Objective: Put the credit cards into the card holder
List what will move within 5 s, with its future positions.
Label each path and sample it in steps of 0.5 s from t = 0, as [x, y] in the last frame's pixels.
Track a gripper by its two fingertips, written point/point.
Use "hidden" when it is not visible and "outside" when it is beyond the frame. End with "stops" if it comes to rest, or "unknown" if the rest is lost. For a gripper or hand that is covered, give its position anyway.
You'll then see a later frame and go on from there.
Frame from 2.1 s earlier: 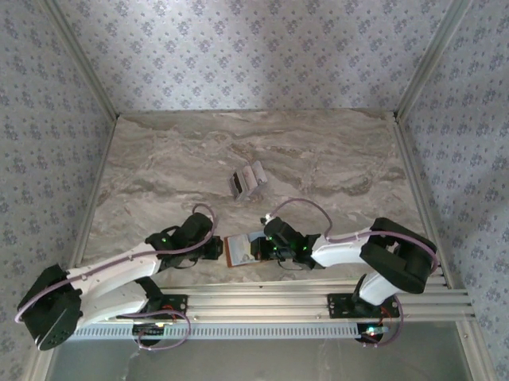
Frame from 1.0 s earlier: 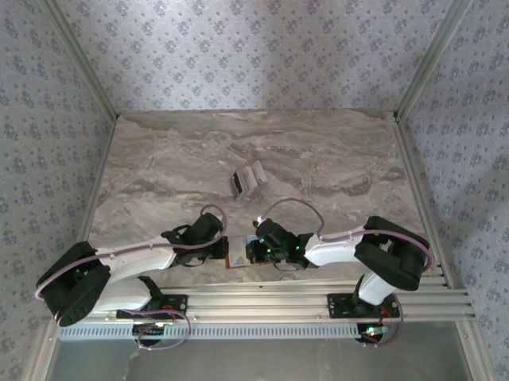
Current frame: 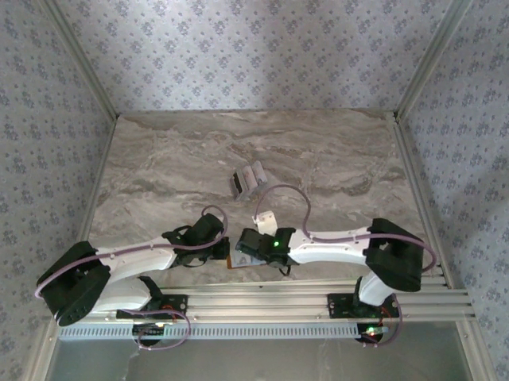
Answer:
brown leather card holder: [250, 250] [251, 249] [253, 247] [254, 246] [253, 245] [252, 244] stops
robot's left gripper: [227, 248]/[227, 248] [228, 249]/[229, 249] [231, 247]/[233, 247] [210, 245]/[216, 244] [192, 251]/[201, 248] [210, 235]/[218, 233] [234, 221]/[241, 221] [238, 233]/[242, 233] [238, 236]/[241, 236] [239, 236]/[242, 236] [227, 243]/[234, 243]
robot's right gripper: [262, 242]/[281, 236] [276, 239]/[276, 239] [247, 240]/[247, 240] [230, 244]/[231, 243] [216, 249]/[230, 244] [249, 233]/[262, 230] [262, 247]/[264, 246] [255, 245]/[266, 242] [253, 244]/[269, 240] [250, 245]/[263, 242] [269, 231]/[272, 231]

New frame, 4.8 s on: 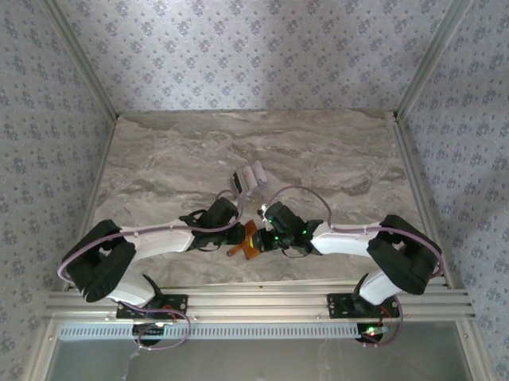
brown leather card holder: [252, 240] hidden [270, 237] stops
robot's left gripper: [238, 235]/[243, 235] [211, 240]/[220, 239] [205, 241]/[216, 240] [215, 238]/[230, 238] [245, 232]/[261, 235] stops
robot's right gripper: [254, 241]/[255, 241] [298, 223]/[301, 223] [266, 241]/[280, 235] [276, 227]/[292, 223] [287, 230]/[296, 228] [285, 230]/[293, 229] [280, 231]/[291, 229] [279, 233]/[288, 231] stops

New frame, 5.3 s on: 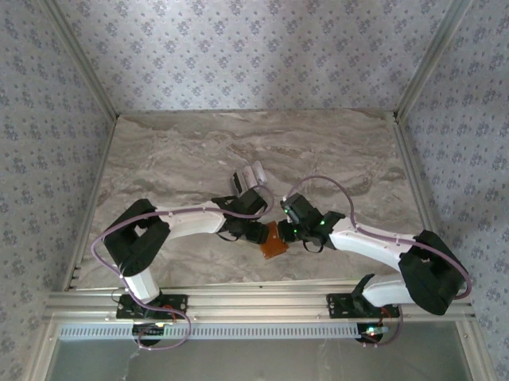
robot's right gripper: [281, 230]/[284, 230] [280, 231]/[281, 230] [276, 233]/[277, 233] [274, 233]/[275, 232] [273, 233]/[273, 233] [272, 233]/[273, 233] [273, 233]/[273, 233] [272, 233]/[273, 233] [271, 232]/[272, 232] [267, 230]/[267, 230] [267, 233]/[267, 233]

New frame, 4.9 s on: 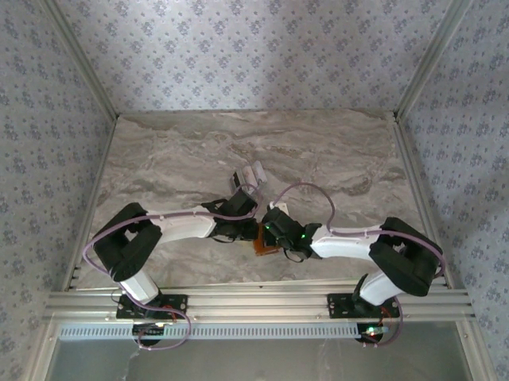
robot's left gripper: [251, 234]/[255, 234] [253, 234]/[255, 234] [253, 234]/[254, 234] [253, 234]/[254, 234] [253, 234]/[254, 234] [254, 233]/[256, 233] [255, 233]/[257, 233] [249, 233]/[254, 233] [231, 220]/[245, 220] [203, 196]/[231, 196] [161, 190]/[192, 186]
robot's right gripper: [266, 232]/[267, 232] [266, 235]/[267, 234] [266, 235]/[267, 235] [267, 236]/[267, 236] [266, 236]/[267, 236] [263, 244]/[268, 243] [272, 249]/[280, 248] [279, 244]/[294, 242] [280, 230]/[307, 228] [294, 206]/[323, 207] [335, 192]/[366, 197]

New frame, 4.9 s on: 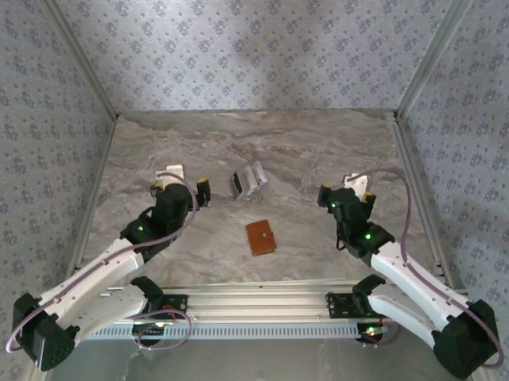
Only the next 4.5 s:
robot's left gripper: [169, 183]/[200, 180] [140, 191]/[169, 184] [138, 192]/[167, 187] [134, 188]/[162, 182] stops
robot's right gripper: [329, 187]/[360, 193] [355, 193]/[384, 202] [355, 187]/[384, 194] [347, 181]/[375, 185] [340, 179]/[367, 180] stops

